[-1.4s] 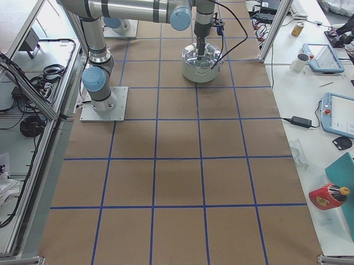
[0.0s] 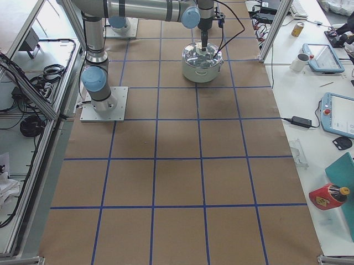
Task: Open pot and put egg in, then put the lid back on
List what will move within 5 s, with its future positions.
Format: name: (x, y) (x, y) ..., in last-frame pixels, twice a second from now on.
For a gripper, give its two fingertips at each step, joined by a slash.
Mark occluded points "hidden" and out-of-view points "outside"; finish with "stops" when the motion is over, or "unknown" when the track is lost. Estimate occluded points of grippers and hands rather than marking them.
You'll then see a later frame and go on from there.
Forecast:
glass pot lid: (201, 55) (201, 55) (201, 55) (201, 55) (201, 55) (201, 55) (202, 55) (203, 56) (206, 63) (211, 72) (215, 81)
robot's left gripper: outside/(211, 4) (209, 2)/(211, 10) (207, 8)/(207, 15) (206, 14)/(206, 20) (205, 18)/(205, 25) (205, 21)/(205, 27) (205, 23)/(205, 28) (206, 23)/(205, 27) (205, 14)/(205, 17) (201, 9)/(201, 13) (200, 18)/(200, 21)
robot's right gripper: (203, 41)/(204, 51) (203, 42)/(203, 51) (204, 44)/(203, 53) (204, 45)/(203, 54) (203, 48)/(202, 55) (203, 50)/(202, 55) (202, 50)/(202, 55) (204, 49)/(204, 54) (207, 51)/(207, 56) (212, 60)/(213, 65) (215, 74)/(217, 80)

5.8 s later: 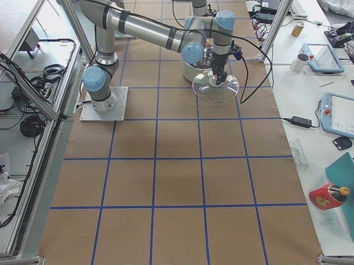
glass pot lid: (216, 86) (216, 86) (216, 86) (216, 86) (216, 86) (215, 84) (213, 75) (211, 66) (206, 60) (201, 53) (201, 52)
robot's left gripper: (203, 44)/(205, 48) (201, 56)/(202, 60) (201, 62)/(202, 66) (201, 63)/(202, 67) (200, 63)/(201, 68) (199, 56)/(201, 64) (198, 30)/(200, 37) (204, 0)/(207, 6) outside outside outside
robot's right gripper: (215, 79)/(218, 85) (215, 79)/(218, 85) (215, 79)/(218, 85) (215, 79)/(218, 85) (215, 79)/(218, 85) (215, 79)/(218, 85) (215, 77)/(218, 83) (211, 59)/(213, 65) (203, 44)/(203, 50) (199, 43)/(199, 48) (201, 45)/(201, 50)

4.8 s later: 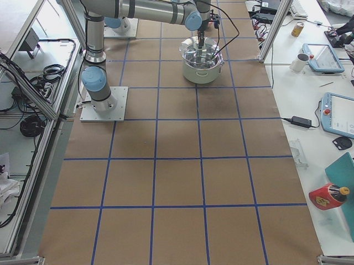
robot's right gripper: (199, 44)/(200, 49) (202, 47)/(203, 53) (202, 49)/(203, 54) stops

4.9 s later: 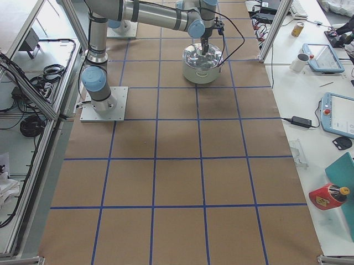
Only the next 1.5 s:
robot's right gripper: (203, 50)/(204, 55) (202, 48)/(204, 56) (201, 44)/(203, 54) (200, 39)/(202, 50)

